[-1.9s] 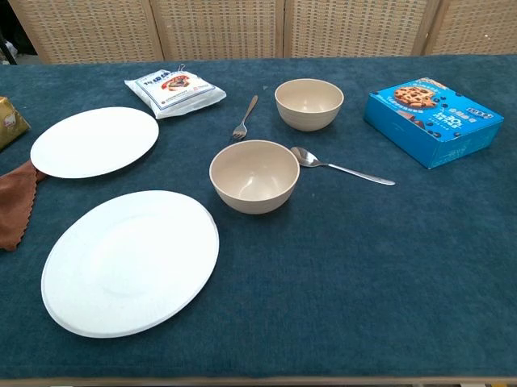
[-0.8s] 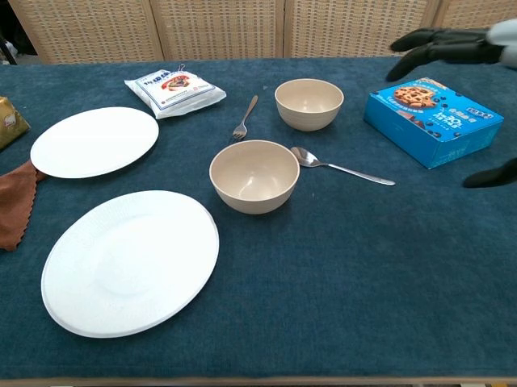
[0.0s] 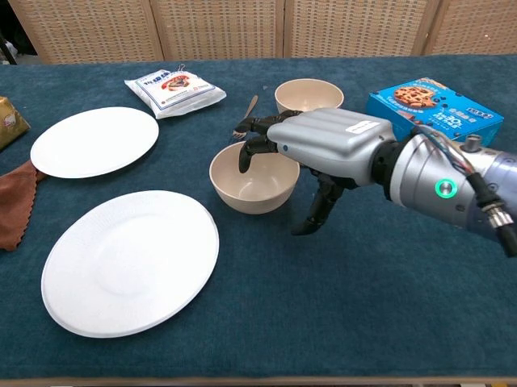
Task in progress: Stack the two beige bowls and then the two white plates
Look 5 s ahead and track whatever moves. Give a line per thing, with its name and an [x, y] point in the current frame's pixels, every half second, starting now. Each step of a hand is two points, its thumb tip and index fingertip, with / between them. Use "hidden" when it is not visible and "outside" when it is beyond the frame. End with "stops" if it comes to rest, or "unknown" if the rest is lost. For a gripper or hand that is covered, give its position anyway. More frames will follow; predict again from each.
beige bowl: [254, 177] [254, 177] [246, 165] [269, 92] [295, 72] [309, 61] [306, 71] [305, 90] [308, 99] stops
right robot hand: [292, 232]/[243, 171] [279, 208]/[266, 194] [271, 191]/[267, 178] [291, 119]/[288, 102] [312, 92]/[309, 77] [323, 77]/[320, 62] [320, 87]/[317, 73] [319, 99]/[307, 79] [316, 97]/[287, 64] [313, 112]/[278, 75] [313, 140]/[277, 105]

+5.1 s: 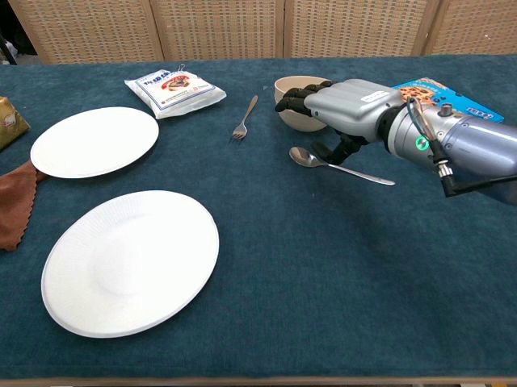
white paper plate: [130, 264] [130, 264] [130, 264] [130, 264] [130, 264] [130, 264] [130, 263] [132, 262] [134, 260] [137, 246] [142, 210]
right robot hand: [313, 145]/[276, 110] [312, 148]/[277, 113] [356, 125]/[318, 59] [477, 148]/[435, 44] outside outside outside outside outside outside outside
left robot hand: outside outside outside outside [0, 298]/[21, 200] [16, 325]/[82, 222] [48, 315]/[113, 226] [60, 311]/[109, 260] [65, 308]/[91, 286] [68, 284]/[88, 266] [73, 227]/[89, 211]

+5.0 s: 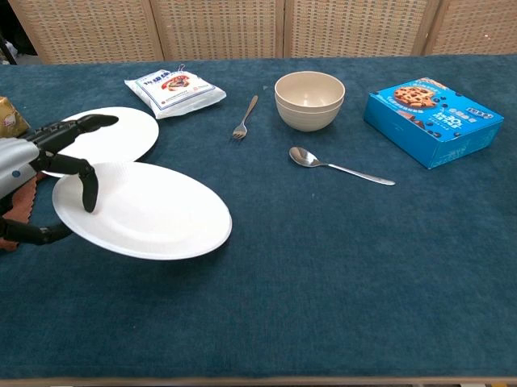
white paper plate: [142, 210] [135, 131] [78, 90] [59, 107] [68, 122] [73, 137] [90, 134] [90, 135] [95, 141] stops
left robot hand: [73, 227]/[89, 211] [81, 141]/[86, 131] [37, 94]/[36, 88] [24, 111]/[24, 103] [34, 131]/[34, 125] [37, 154]/[40, 148] [55, 157]/[64, 139] [43, 163]/[68, 100] [12, 186]/[45, 98] [0, 198]/[19, 106] outside

